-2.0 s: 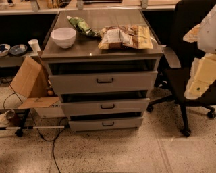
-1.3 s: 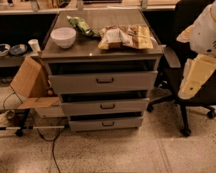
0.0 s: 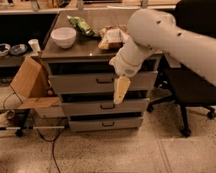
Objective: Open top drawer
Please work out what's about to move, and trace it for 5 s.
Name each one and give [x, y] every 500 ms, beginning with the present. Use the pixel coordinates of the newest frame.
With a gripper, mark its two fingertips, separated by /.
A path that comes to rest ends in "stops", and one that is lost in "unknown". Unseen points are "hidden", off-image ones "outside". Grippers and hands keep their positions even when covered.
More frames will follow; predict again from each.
grey top drawer with black handle: [103, 70] [103, 70] [103, 70] [103, 70] [103, 70] [103, 70] [103, 70] [103, 70] [103, 70] [103, 76] [104, 82]
robot gripper with yellow fingers: [117, 102]/[110, 63] [105, 104]/[99, 67] [98, 103]/[93, 69] [93, 102]/[92, 69] [92, 102]/[93, 70] [92, 98]/[94, 70] [91, 96]/[93, 69] [92, 97]/[95, 71] [93, 97]/[96, 74] [95, 96]/[97, 82] [97, 97]/[98, 90]

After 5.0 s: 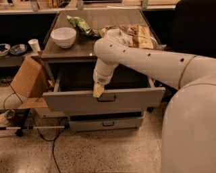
grey top drawer with black handle: [104, 82] [104, 82] [104, 82] [104, 82] [104, 82] [104, 84] [104, 89] [105, 94] stops
robot gripper with yellow fingers: [97, 97]/[98, 90] [97, 104]/[99, 88] [98, 111]/[100, 87] [100, 117]/[101, 86] [104, 121]/[105, 90] [105, 118]/[106, 97] [106, 116]/[107, 105] [106, 120]/[107, 109] [107, 115]/[107, 111] [111, 124]/[111, 108] [116, 132]/[115, 106]

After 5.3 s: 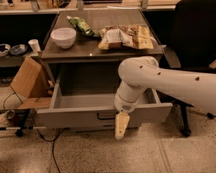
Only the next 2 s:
grey top drawer with black handle: [105, 94] [105, 95] [105, 99] [105, 104] [106, 108]
robot gripper with yellow fingers: [118, 138]/[118, 104] [120, 140]/[121, 111] [122, 136]/[123, 119] [124, 131]/[124, 126] [125, 136]/[125, 130]

